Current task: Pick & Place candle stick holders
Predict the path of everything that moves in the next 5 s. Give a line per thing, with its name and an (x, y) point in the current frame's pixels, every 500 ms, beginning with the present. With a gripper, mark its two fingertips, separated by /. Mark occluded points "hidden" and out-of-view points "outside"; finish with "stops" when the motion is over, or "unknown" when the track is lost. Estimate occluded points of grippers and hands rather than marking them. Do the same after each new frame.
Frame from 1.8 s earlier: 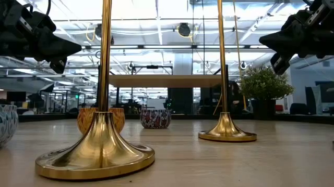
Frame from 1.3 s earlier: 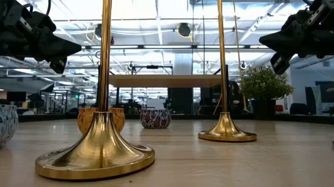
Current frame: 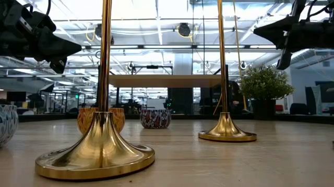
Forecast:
robot's left gripper: (82, 49)/(81, 48) (83, 18)/(82, 17) outside outside (103, 62)/(103, 61) (153, 37)/(153, 32) (173, 25)/outside (198, 59)/(203, 45) (213, 74)/(216, 60) (229, 51)/(235, 31) (226, 58)/(231, 42)
robot's right gripper: (255, 35)/(255, 35) (261, 18)/(261, 19) (260, 19)/(260, 20) (260, 19)/(260, 20) (260, 17)/(260, 18) (260, 18)/(260, 18) (259, 22)/(258, 22) (258, 22)/(258, 22) (258, 22)/(258, 22) (257, 27)/(256, 28) (257, 27)/(256, 28)

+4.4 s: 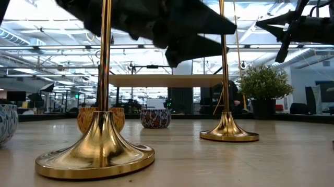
tall gold candlestick holder: (226, 75) (228, 74) (230, 73) (233, 63) (230, 49) (216, 47) (202, 45) (192, 44) (189, 44) (185, 44) (186, 44)
robot's left gripper: (229, 48)/(234, 26) (226, 58)/(231, 40) (228, 48)/(229, 44) (229, 48)/(229, 45) (216, 4)/(216, 2) outside (181, 9)/(181, 9) (196, 10)/(196, 10) outside (172, 32)/(172, 31) (160, 34)/(162, 31)
robot's right gripper: (257, 27)/(256, 28) (257, 27)/(256, 28) (256, 28)/(256, 29) (256, 29)/(256, 30) (256, 28)/(256, 29) (255, 30)/(255, 30) (261, 16)/(260, 16) (262, 11)/(261, 11) (257, 17)/(257, 17) (257, 16)/(257, 17) (256, 20)/(256, 21)

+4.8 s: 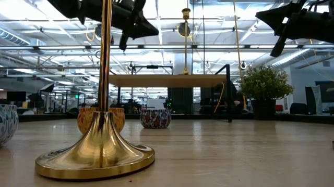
robot's left gripper: (159, 32)/(160, 31) (160, 35)/(163, 29) (180, 42)/(182, 36) (182, 44)/(184, 39) (185, 47)/(188, 42) (189, 49)/(192, 44) (188, 48)/(191, 42) (171, 44)/(174, 39) (143, 36)/(145, 28) (131, 16)/(134, 9) (131, 14)/(134, 6)
robot's right gripper: (256, 18)/(256, 19) (255, 24)/(255, 24) (254, 29)/(254, 29) (253, 30)/(253, 31) (253, 30)/(253, 31) (253, 30)/(253, 31) (252, 16)/(251, 22) (244, 4)/(242, 23) (210, 17)/(213, 31) (189, 38)/(193, 46) (184, 41)/(189, 48)

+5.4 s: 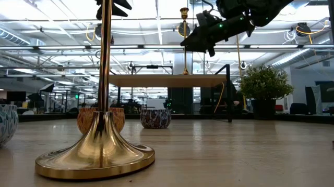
tall gold candlestick holder: (185, 44) (185, 44) (189, 43) (196, 46) (200, 51) (200, 52) (201, 52) stops
robot's right gripper: (184, 40)/(186, 44) (183, 47)/(183, 48) (185, 41)/(186, 42) (196, 49)/(197, 49) (201, 49)/(202, 49) (198, 56)/(199, 56) (200, 55)/(201, 55) (202, 57)/(203, 58) stops

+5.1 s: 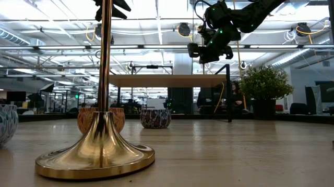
robot's left gripper: (128, 18)/(131, 11) (128, 18)/(131, 11) (128, 18)/(131, 11) (128, 18)/(132, 11) (128, 18)/(132, 11) (131, 13)/(133, 5) outside outside outside outside (135, 38)/(140, 24)
robot's right gripper: (201, 57)/(204, 57) (202, 56)/(205, 56) (202, 55)/(206, 55) (202, 52)/(209, 52) (205, 38)/(213, 39) outside/(210, 2) outside outside outside outside outside

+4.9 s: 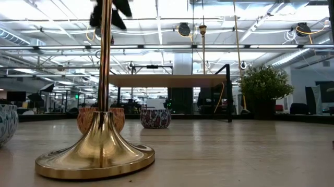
robot's left gripper: (126, 29)/(130, 16) (138, 39)/(133, 35) (130, 85)/(127, 84) (140, 49)/(143, 43) (126, 50)/(127, 43) (127, 93)/(135, 82) (146, 101)/(161, 87) (155, 99)/(165, 98) (155, 105)/(163, 106) (158, 105)/(168, 104) (156, 117)/(163, 120)
robot's right gripper: outside (317, 20)/(315, 31) (288, 24)/(292, 33) (274, 14)/(280, 26) (269, 15)/(276, 26) (260, 19)/(268, 29) (256, 19)/(264, 30) (252, 22)/(261, 32) stops

